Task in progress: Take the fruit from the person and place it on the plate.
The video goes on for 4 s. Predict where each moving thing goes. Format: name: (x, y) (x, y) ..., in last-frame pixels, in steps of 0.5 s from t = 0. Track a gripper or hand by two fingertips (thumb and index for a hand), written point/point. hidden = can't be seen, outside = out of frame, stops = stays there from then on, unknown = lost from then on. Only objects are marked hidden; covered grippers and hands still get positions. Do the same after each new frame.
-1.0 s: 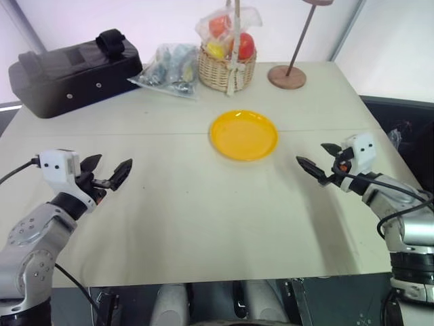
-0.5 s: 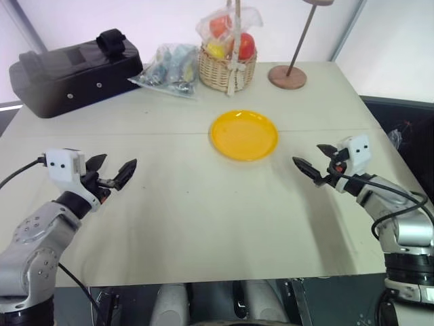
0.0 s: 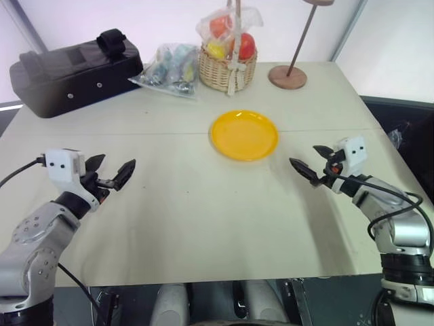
orange fruit: hidden (421, 122) (337, 93) (298, 98) (302, 98) (306, 98) (310, 98) (262, 113) (248, 122)
left gripper: (105, 154)/(135, 159) (104, 152)/(134, 157) (105, 146)/(135, 153) (121, 140)/(146, 154) (144, 145)/(161, 168) (145, 148)/(163, 170) (146, 150)/(164, 171) (137, 160)/(158, 179) (134, 160)/(157, 178)
right gripper: (289, 158)/(313, 146) (288, 156)/(312, 144) (287, 156)/(311, 144) (286, 155)/(311, 144) (286, 144)/(312, 134) (285, 120)/(312, 112) (284, 100)/(313, 94) (241, 118)/(266, 109) (230, 127)/(252, 117)
person's hand: outside (426, 118)/(409, 130) (347, 78)/(309, 96) (306, 81)/(270, 98) (309, 81)/(272, 100) (313, 81)/(273, 101) (317, 80)/(274, 103) (388, 119)/(378, 122) (403, 128)/(399, 125)

